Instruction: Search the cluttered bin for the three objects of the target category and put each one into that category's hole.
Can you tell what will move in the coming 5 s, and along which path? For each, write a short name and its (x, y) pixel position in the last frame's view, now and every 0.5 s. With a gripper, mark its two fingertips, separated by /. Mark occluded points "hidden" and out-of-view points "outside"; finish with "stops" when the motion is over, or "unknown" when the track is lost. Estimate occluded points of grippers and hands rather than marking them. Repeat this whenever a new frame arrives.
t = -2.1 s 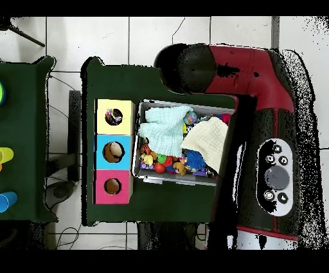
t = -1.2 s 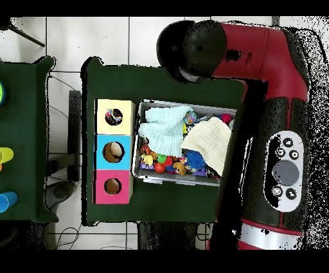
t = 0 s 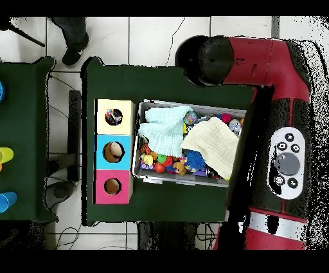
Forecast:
gripper: (217, 57)/(228, 63) (224, 68)/(235, 75) (221, 77)/(232, 83) (223, 78)/(234, 84) (224, 78)/(235, 84) (225, 76)/(236, 82) (225, 83)/(237, 89) (223, 84)/(234, 90) (221, 92)/(232, 97) (221, 100)/(232, 105) (229, 104)/(238, 110)

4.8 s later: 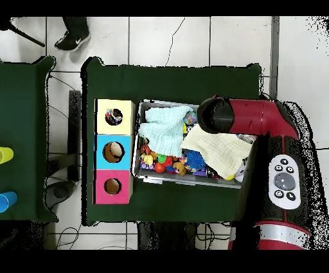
gripper: (226, 102)/(236, 108) (229, 107)/(239, 112) (225, 115)/(234, 120) (219, 125)/(228, 130) (219, 131)/(228, 136) (220, 133)/(229, 138) (224, 134)/(224, 134) (223, 132)/(223, 132) (214, 120)/(214, 120) (212, 115)/(212, 115) (215, 121)/(218, 122)

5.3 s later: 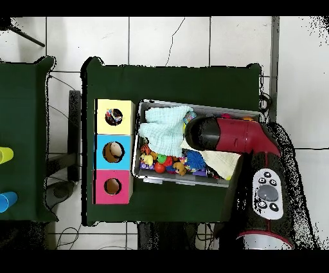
cream cloth: (217, 145) (217, 145) (217, 145) (216, 146) (215, 146) (211, 144) (202, 138) (188, 132) (176, 129) (168, 128) (167, 127)
gripper: (213, 123)/(222, 128) (217, 128)/(227, 134) (218, 133)/(227, 138) (216, 136)/(224, 141) (220, 138)/(220, 138) (216, 135)/(216, 135) (208, 129)/(208, 129) (197, 125)/(197, 125) (178, 120)/(178, 120) (170, 119)/(170, 119) (172, 120)/(173, 120)

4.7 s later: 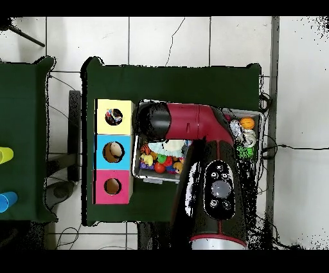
gripper: (171, 119)/(171, 119) (169, 117)/(178, 123) (173, 118)/(183, 123) (176, 111)/(187, 117) (181, 94)/(192, 101) (192, 91)/(203, 98) (213, 89)/(224, 96) (217, 94)/(228, 100) (215, 96)/(225, 102) (214, 95)/(224, 101) (208, 93)/(218, 99)

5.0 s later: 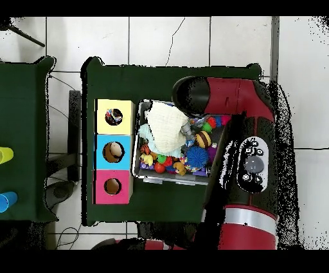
gripper: (208, 93)/(218, 99) (205, 92)/(215, 98) (206, 94)/(216, 99) (219, 92)/(229, 97) (233, 91)/(243, 96) (238, 92)/(249, 97) (241, 91)/(251, 96) (238, 96)/(247, 101) (237, 99)/(246, 104) (239, 107)/(248, 113) (237, 118)/(245, 124)

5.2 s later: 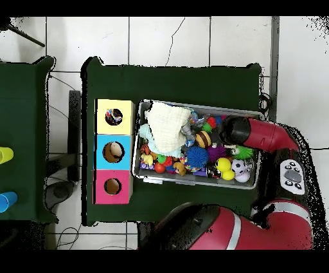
gripper: (234, 123)/(242, 129) (223, 126)/(231, 132) (214, 130)/(221, 136) (208, 124)/(217, 129) (210, 100)/(221, 105) (214, 118)/(224, 125) (201, 127)/(210, 135) (188, 119)/(198, 126) (179, 108)/(189, 115) (188, 106)/(198, 113) (206, 117)/(216, 124)

